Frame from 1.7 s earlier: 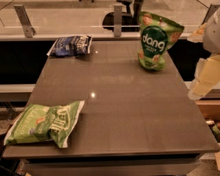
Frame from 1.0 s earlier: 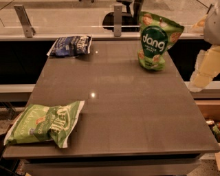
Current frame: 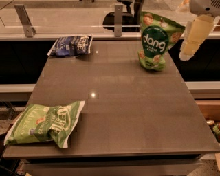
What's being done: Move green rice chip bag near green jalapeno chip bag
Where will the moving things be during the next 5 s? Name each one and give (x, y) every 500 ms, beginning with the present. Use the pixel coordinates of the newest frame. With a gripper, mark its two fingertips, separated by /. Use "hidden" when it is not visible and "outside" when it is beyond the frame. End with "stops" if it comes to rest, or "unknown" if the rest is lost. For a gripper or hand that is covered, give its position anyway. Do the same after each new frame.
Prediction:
green Dang rice chip bag: (157, 41) (157, 41) (157, 41) (157, 41) (157, 41) (157, 41) (157, 41) (156, 39) (154, 38) stops
robot gripper: (184, 58)/(177, 10) (179, 49)/(172, 4) (174, 46)/(169, 5) (170, 47)/(165, 11) (165, 47)/(162, 16) (163, 49)/(161, 20) (162, 50)/(159, 24) (159, 44)/(159, 34) (158, 42)/(158, 38) stops

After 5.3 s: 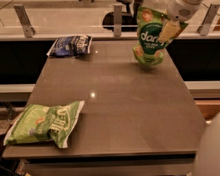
green Dang rice chip bag: (156, 35) (159, 35) (162, 36) (156, 46) (151, 56) (145, 66) (136, 74) (135, 87) (136, 91) stops
robot gripper: (160, 41)/(160, 38) (163, 42)/(163, 39) (166, 45)/(166, 42) (161, 58)/(161, 54) (155, 71)/(156, 66) (149, 82)/(150, 77) (141, 90)/(142, 85) (137, 98)/(138, 93) (137, 100)/(139, 95) (138, 100)/(139, 95) (138, 101)/(139, 93)

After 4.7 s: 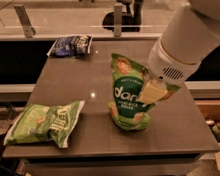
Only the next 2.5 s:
green Dang rice chip bag: (137, 92) (137, 90) (138, 89) (140, 88) (144, 90) (145, 89)
robot gripper: (138, 100)/(139, 95) (138, 102)/(139, 92) (139, 112)/(141, 80) (142, 118)/(145, 65) (148, 108)/(151, 52) (165, 78)/(168, 20)

